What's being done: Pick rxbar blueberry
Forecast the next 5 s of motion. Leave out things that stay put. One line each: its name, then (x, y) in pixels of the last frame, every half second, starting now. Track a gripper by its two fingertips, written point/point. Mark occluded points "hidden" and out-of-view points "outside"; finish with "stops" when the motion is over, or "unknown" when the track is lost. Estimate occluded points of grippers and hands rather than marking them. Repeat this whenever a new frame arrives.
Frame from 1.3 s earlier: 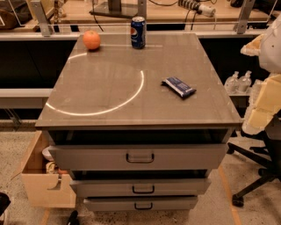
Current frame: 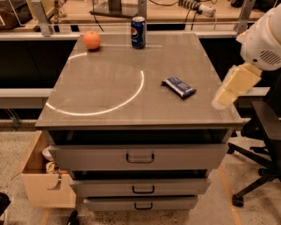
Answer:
robot gripper: (217, 105)/(238, 39) (200, 93)/(233, 36) (185, 83)/(227, 34) (175, 82)/(215, 43) (170, 83)/(209, 48) (167, 87)/(206, 53) (166, 93)/(204, 63) (165, 100)/(201, 73) (166, 103)/(200, 77) (167, 102)/(199, 78) (171, 94)/(194, 80)

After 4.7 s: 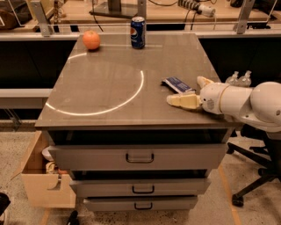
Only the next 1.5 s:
robot gripper: (169, 100)/(198, 79) (175, 92)/(192, 80) (178, 90)/(189, 81) (179, 89)/(189, 81)

